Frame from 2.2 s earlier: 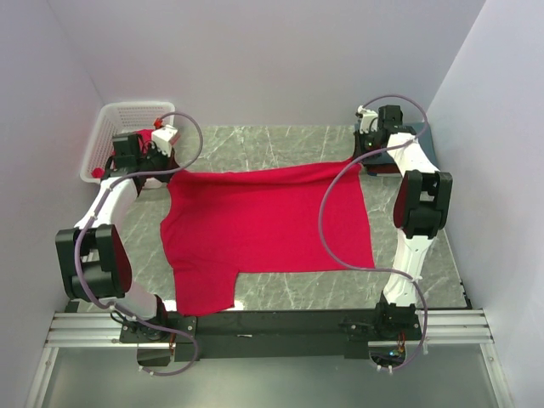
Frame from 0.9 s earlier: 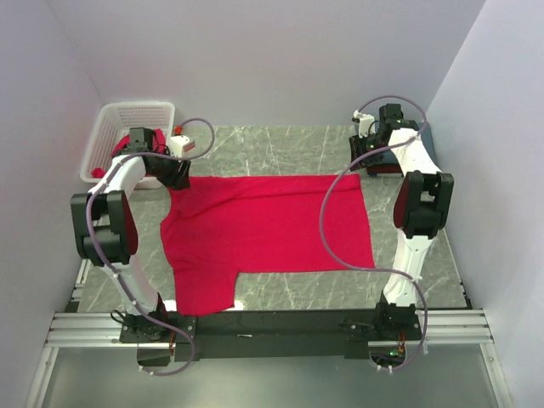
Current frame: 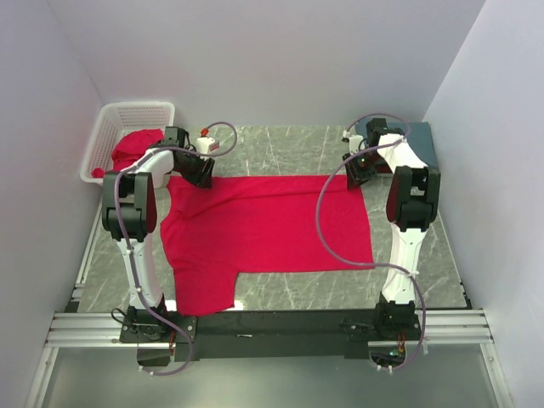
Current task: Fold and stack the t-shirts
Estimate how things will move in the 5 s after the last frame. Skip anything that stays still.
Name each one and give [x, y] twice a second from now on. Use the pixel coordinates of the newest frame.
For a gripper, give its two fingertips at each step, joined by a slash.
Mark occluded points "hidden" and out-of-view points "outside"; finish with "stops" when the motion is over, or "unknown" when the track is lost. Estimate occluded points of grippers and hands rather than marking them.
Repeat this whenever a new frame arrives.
robot's left gripper: [204, 181]/[212, 187] [211, 185]/[211, 185] [215, 199]/[218, 203] [207, 175]/[216, 183] [205, 175]/[215, 181] [205, 173]/[215, 180] [203, 173]/[213, 180] [203, 175]/[213, 182] [210, 181]/[213, 183] [211, 181]/[211, 181] [210, 207]/[210, 207]
robot's right gripper: [348, 189]/[354, 187] [348, 191]/[354, 190] [348, 192]/[355, 190] [345, 171]/[356, 168] [346, 177]/[357, 174] [347, 177]/[352, 177] [349, 179]/[349, 179] [351, 184]/[351, 184] [351, 188]/[351, 188] [351, 188]/[351, 188] [354, 195]/[354, 195]

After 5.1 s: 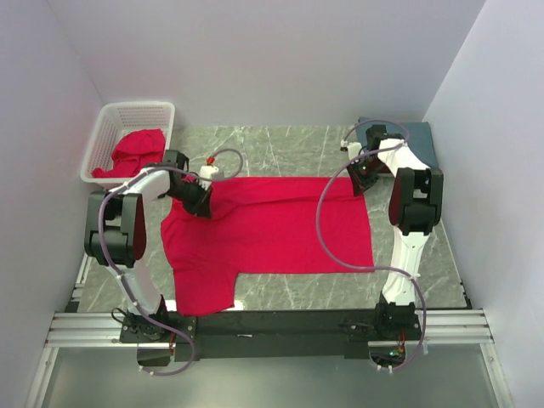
red t-shirt: [258, 233] [258, 233] [258, 233] [258, 233] [258, 233] [258, 233] [259, 231] [261, 225] [260, 217] stops
robot's left gripper: [212, 217]/[212, 217] [212, 224]/[215, 227] [210, 214]/[218, 223] [223, 226]/[223, 226] [233, 224]/[233, 224] [235, 229]/[239, 232] [201, 207]/[206, 209] [200, 199]/[206, 200] [184, 188]/[199, 200] [178, 244]/[185, 254] [176, 243]/[183, 255]
robot's right gripper: [355, 196]/[356, 195] [354, 197]/[362, 192] [350, 192]/[355, 190] [350, 195]/[354, 194] [349, 197]/[354, 196] [349, 198]/[353, 196] [342, 203]/[346, 202] [344, 186]/[348, 185] [346, 190]/[357, 184] [359, 256]/[364, 249] [360, 251]/[365, 244]

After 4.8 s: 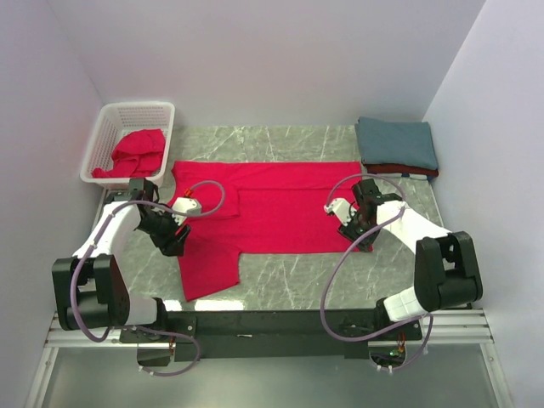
red t-shirt: [260, 217] [260, 217] [260, 217] [260, 217] [260, 217] [259, 223] [260, 219] [262, 208] [263, 203] stops
robot's left gripper: [176, 242]/[184, 254] [177, 245]/[184, 257] [182, 257]/[187, 270] [184, 245]/[188, 256] [186, 254]/[187, 258] [183, 263]/[183, 263] [178, 254]/[178, 254] [179, 223]/[179, 223] [183, 204]/[183, 204] [185, 200]/[185, 200] [186, 200]/[186, 200]
robot's right gripper: [360, 249]/[365, 241] [361, 254]/[366, 247] [365, 249]/[365, 249] [365, 249]/[365, 249] [365, 249]/[365, 249] [367, 252]/[367, 252] [370, 246]/[370, 246] [368, 224]/[368, 224] [366, 212]/[366, 212] [364, 207]/[364, 207] [363, 204]/[363, 204]

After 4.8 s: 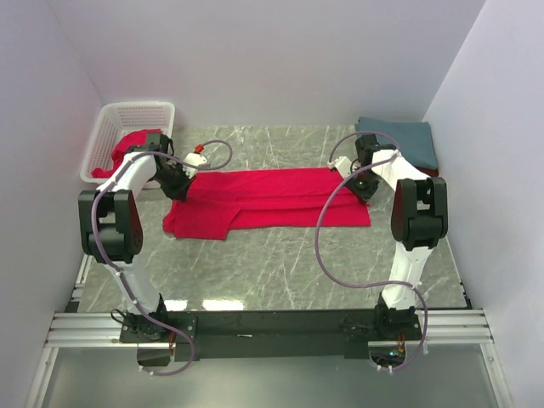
robot's left gripper: [186, 200]/[186, 200] [180, 195]/[185, 201] [162, 212]/[170, 218] [167, 225]/[170, 227] [167, 235]/[167, 235] [159, 229]/[166, 234] [170, 255]/[178, 262] [175, 247]/[183, 253] [175, 246]/[184, 250] [175, 244]/[184, 247] [177, 244]/[177, 244]
robot's right gripper: [363, 204]/[363, 204] [361, 200]/[367, 194] [365, 216]/[373, 214] [361, 221]/[367, 221] [366, 224]/[366, 224] [353, 205]/[359, 204] [262, 236]/[270, 233] [226, 247]/[236, 247] [216, 242]/[227, 243] [223, 245]/[223, 245] [222, 245]/[222, 245]

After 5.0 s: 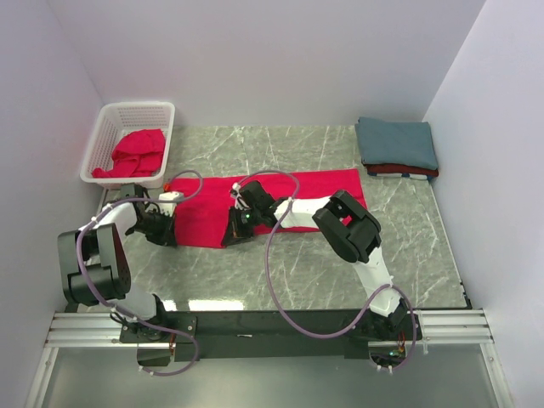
robot's left gripper: [177, 244]/[177, 244] [177, 218]/[177, 218] [178, 186]/[178, 186] [182, 179]/[187, 179] [190, 184]/[198, 185] [189, 192]/[197, 192] [191, 190]/[195, 190] [192, 187]/[193, 187] [192, 180]/[192, 180] [193, 170]/[193, 170] [192, 181]/[192, 181]
robot's right gripper: [222, 245]/[222, 245] [223, 227]/[223, 227] [225, 202]/[225, 202] [230, 192]/[230, 192] [232, 197]/[232, 197] [232, 196]/[232, 196] [232, 197]/[232, 197] [232, 196]/[232, 196] [232, 195]/[232, 195] stops

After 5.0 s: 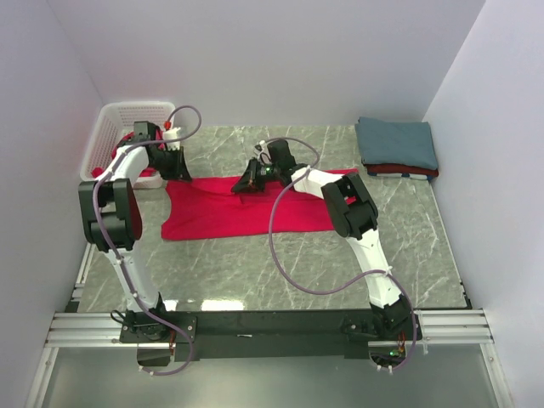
red t-shirt: [265, 204] [265, 204] [265, 204] [265, 204] [265, 204] [270, 206] [273, 210] [269, 219] [265, 227] [267, 232] [269, 235]
robot's left gripper: [192, 181]/[192, 181] [181, 190]/[181, 190] [181, 207]/[181, 207] [179, 201]/[185, 201] [198, 203]/[199, 203] [197, 204]/[197, 204] [211, 167]/[212, 167] [212, 157]/[212, 157] [214, 181]/[214, 181] [239, 172]/[239, 172] [236, 160]/[236, 160]
robot's right gripper: [232, 191]/[232, 191] [232, 196]/[232, 196] [231, 210]/[231, 210] [234, 201]/[239, 203] [310, 196]/[313, 195] [329, 204]/[331, 203] [309, 250]/[310, 250] [303, 226]/[303, 226] [304, 255]/[304, 255] [270, 277]/[270, 277] [272, 177]/[272, 177]

